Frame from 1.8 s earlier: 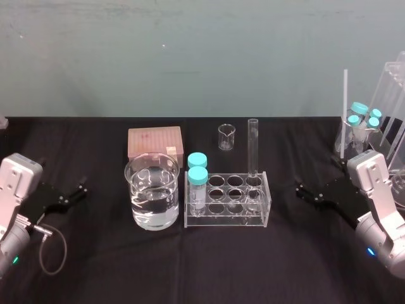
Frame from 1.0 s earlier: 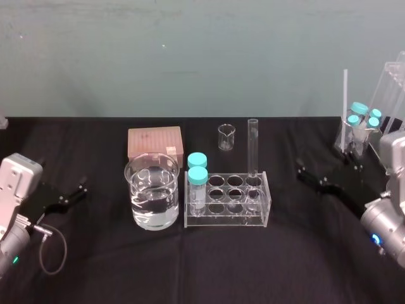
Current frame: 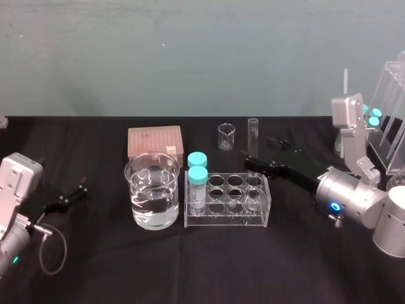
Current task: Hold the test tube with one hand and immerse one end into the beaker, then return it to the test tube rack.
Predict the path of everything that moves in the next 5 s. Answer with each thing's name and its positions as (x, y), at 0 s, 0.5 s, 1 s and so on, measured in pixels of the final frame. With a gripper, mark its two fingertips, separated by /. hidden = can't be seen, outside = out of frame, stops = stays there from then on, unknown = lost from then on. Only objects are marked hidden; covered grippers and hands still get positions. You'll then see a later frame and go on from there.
glass test tube: (253, 159) (253, 159) (253, 159) (252, 158) (252, 157) (252, 155) (255, 141) (264, 108) (275, 89) (277, 92) (275, 94)
robot's right gripper: (239, 152)/(266, 141) (229, 148)/(255, 136) (232, 147)/(253, 137) (239, 144)/(248, 140) (241, 143)/(247, 140) (237, 141)/(243, 137) (242, 131)/(248, 127) (252, 81)/(259, 77) (265, 67)/(272, 63) (266, 70)/(273, 67) (264, 72)/(272, 68)

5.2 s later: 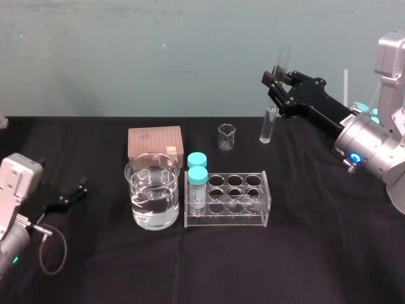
glass test tube: (275, 94) (274, 96) (274, 97) (262, 100) (199, 94) (165, 108) (151, 125) (153, 139) (155, 152) stops
robot's right gripper: (264, 73)/(271, 69) (263, 75)/(270, 71) (263, 76)/(270, 72) (254, 80)/(261, 77) (184, 71)/(191, 66) (137, 89)/(142, 83) (135, 107)/(140, 101) (137, 121)/(142, 116) (140, 137)/(144, 131) stops

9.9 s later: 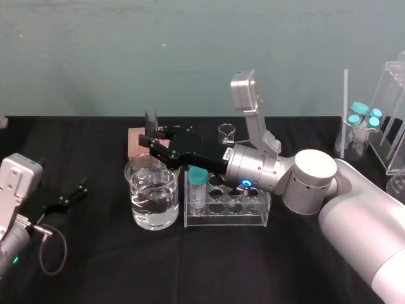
glass test tube: (154, 154) (154, 154) (154, 140) (166, 99) (217, 89) (255, 102) (260, 133) (257, 140) (254, 149) (254, 154) (254, 158)
robot's right gripper: (138, 137)/(143, 131) (138, 137)/(143, 132) (137, 124)/(142, 118) (145, 84)/(150, 78) (214, 40)/(221, 34) (247, 89)/(254, 85) (249, 114)/(255, 110) (245, 121)/(252, 117) (242, 130)/(248, 126) (242, 136)/(248, 133) (243, 141)/(249, 137)

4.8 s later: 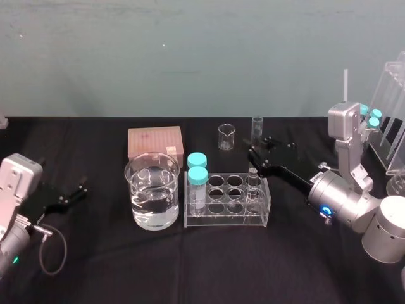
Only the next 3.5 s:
robot's right gripper: (242, 140)/(249, 136) (243, 142)/(249, 139) (242, 146)/(248, 142) (242, 146)/(248, 142) (237, 147)/(251, 139) (231, 151)/(257, 136) (267, 109)/(298, 95) (293, 151)/(326, 142)

